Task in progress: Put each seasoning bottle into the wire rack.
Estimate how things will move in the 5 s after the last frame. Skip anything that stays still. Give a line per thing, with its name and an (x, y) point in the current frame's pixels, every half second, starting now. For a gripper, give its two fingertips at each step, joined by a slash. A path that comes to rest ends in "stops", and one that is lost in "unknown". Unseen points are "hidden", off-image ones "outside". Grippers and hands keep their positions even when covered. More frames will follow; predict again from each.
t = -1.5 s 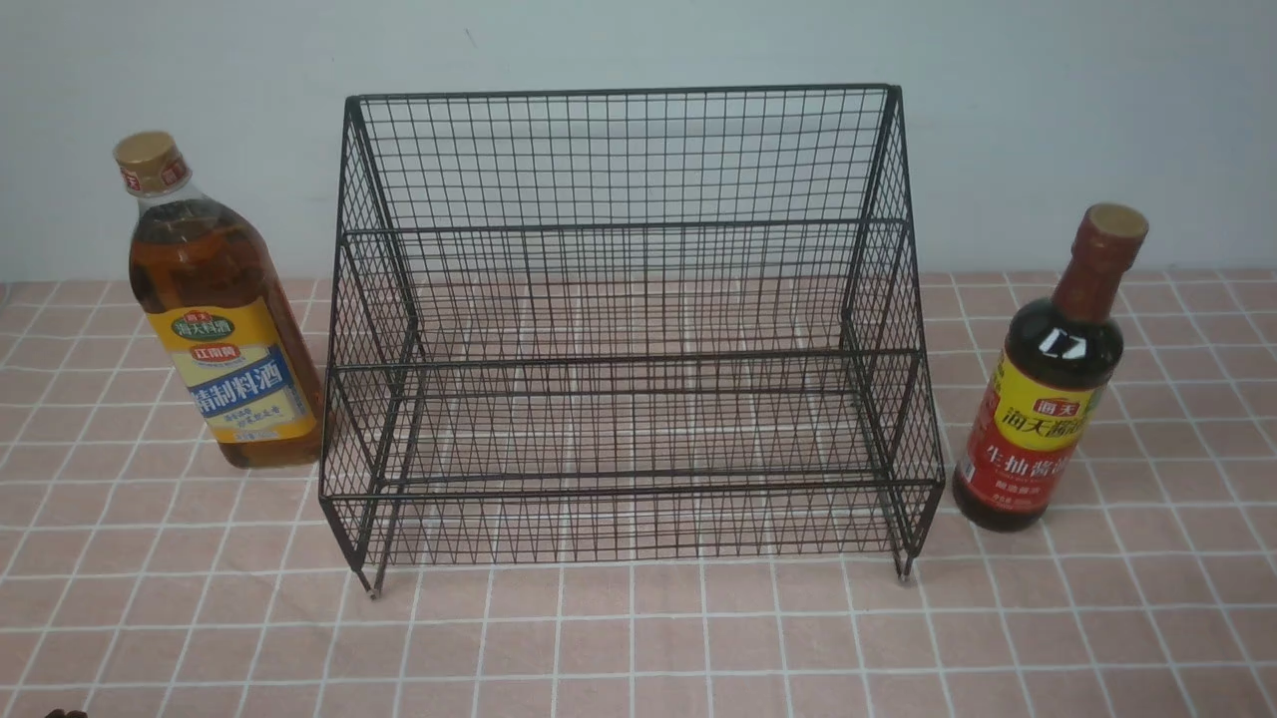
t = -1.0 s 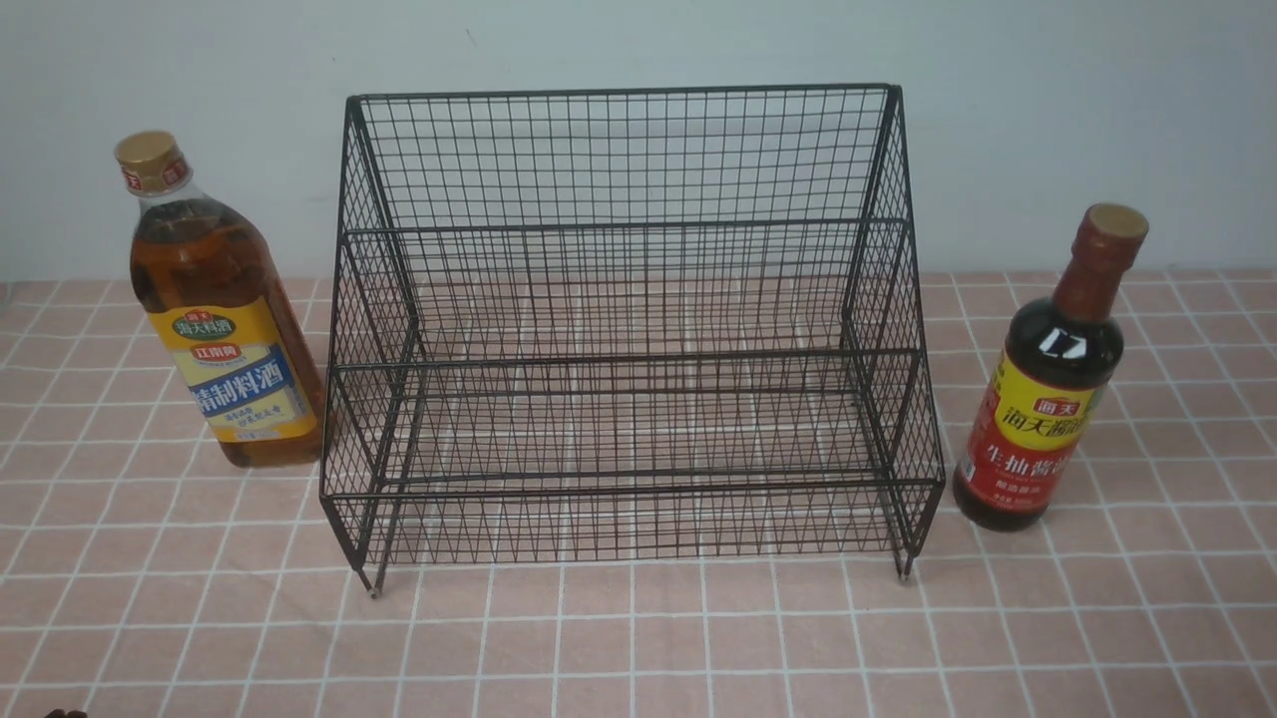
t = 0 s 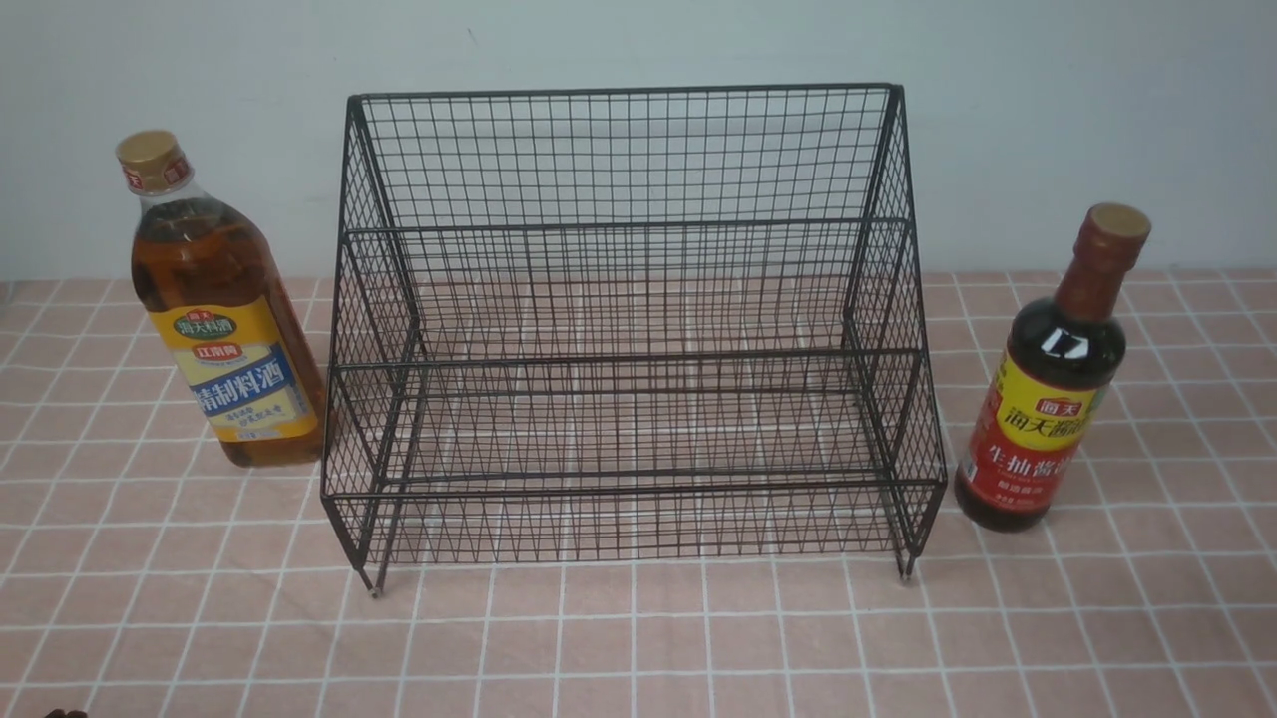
dark soy sauce bottle: (1050, 381) (1050, 381) (1050, 381) (1051, 301) (1053, 200) (1055, 100) (944, 150) (804, 237) (799, 297) (793, 303) (790, 303)
robot's right gripper: outside outside (1158, 96)/(1252, 90) (1031, 215)/(1114, 207) (1063, 251)/(1112, 236) outside outside (740, 78)/(781, 65) (746, 152)/(788, 139) (809, 47)/(880, 34) outside

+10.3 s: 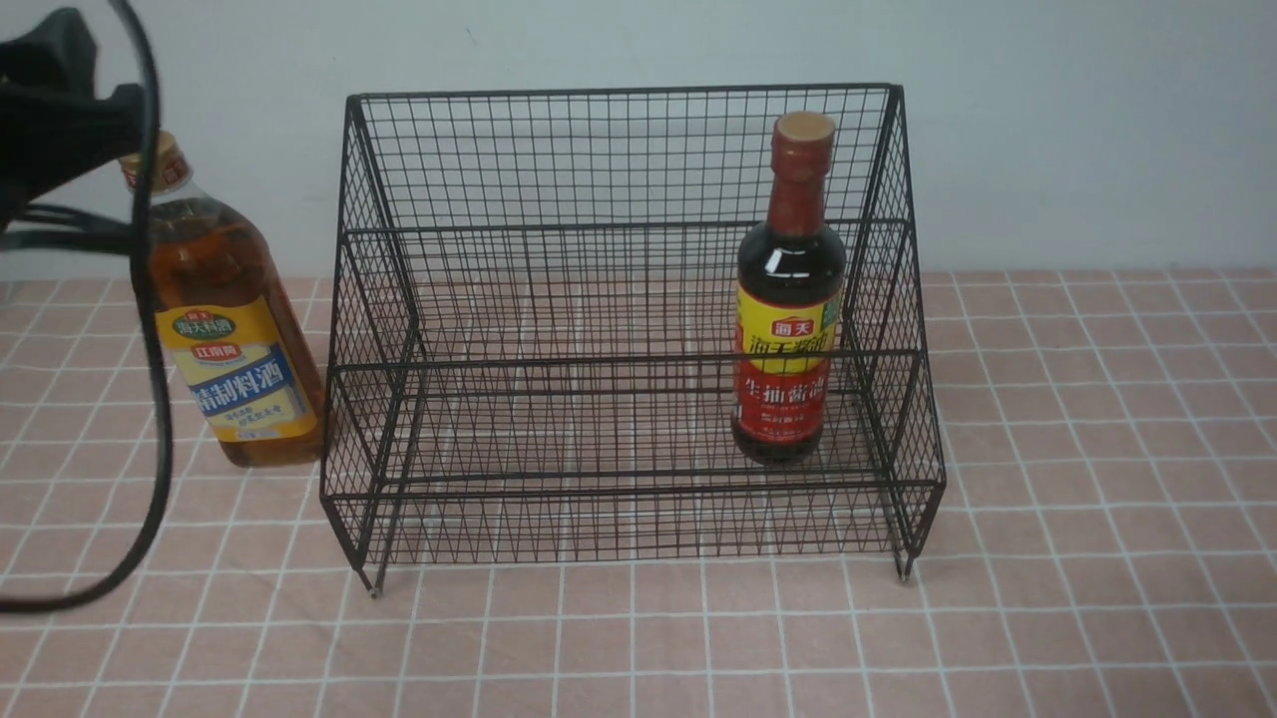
amber cooking wine bottle: (221, 315) (214, 307) (206, 298) (191, 234) (206, 6) (415, 22) (442, 65) (464, 111) (516, 156) (527, 188) (529, 208)
robot's left gripper: outside/(64, 12) (48, 75)/(169, 54) (137, 178)/(219, 166) (126, 10)/(188, 14) outside outside outside outside outside outside (524, 18)/(571, 22)

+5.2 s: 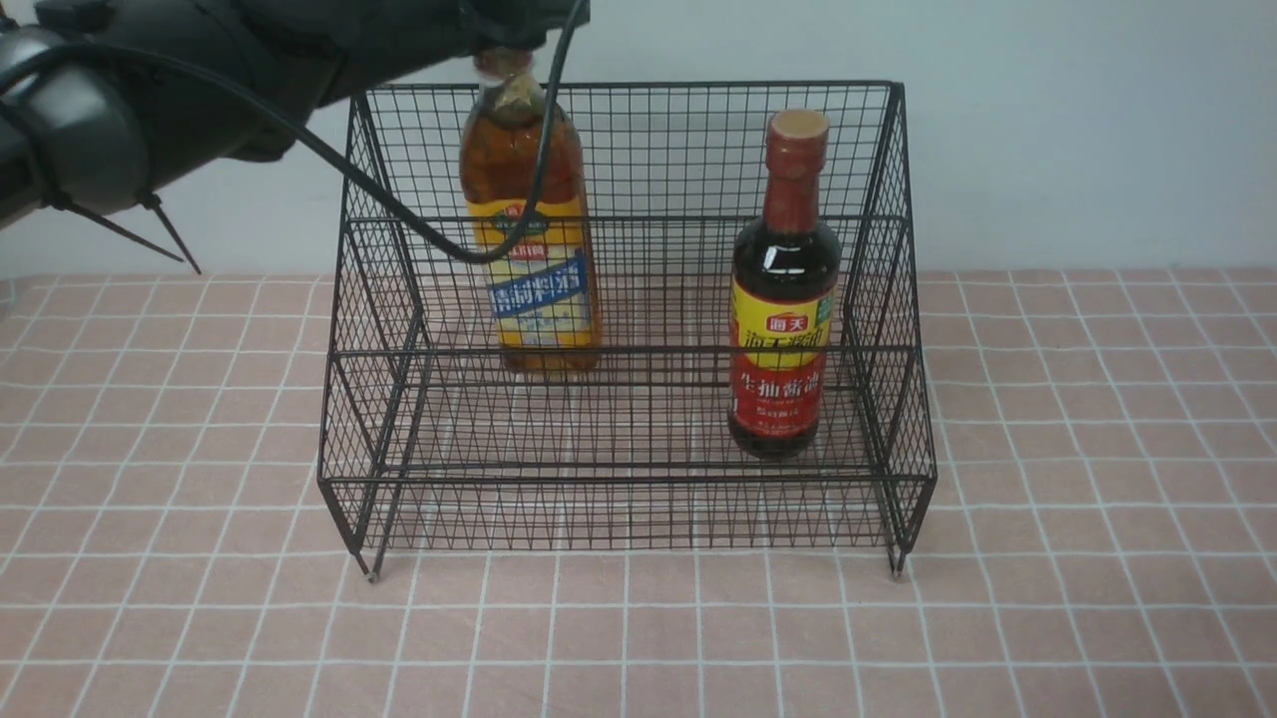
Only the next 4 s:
robot's left gripper: outside outside outside (177, 235)/(177, 235) (120, 474)/(120, 474) outside outside stops

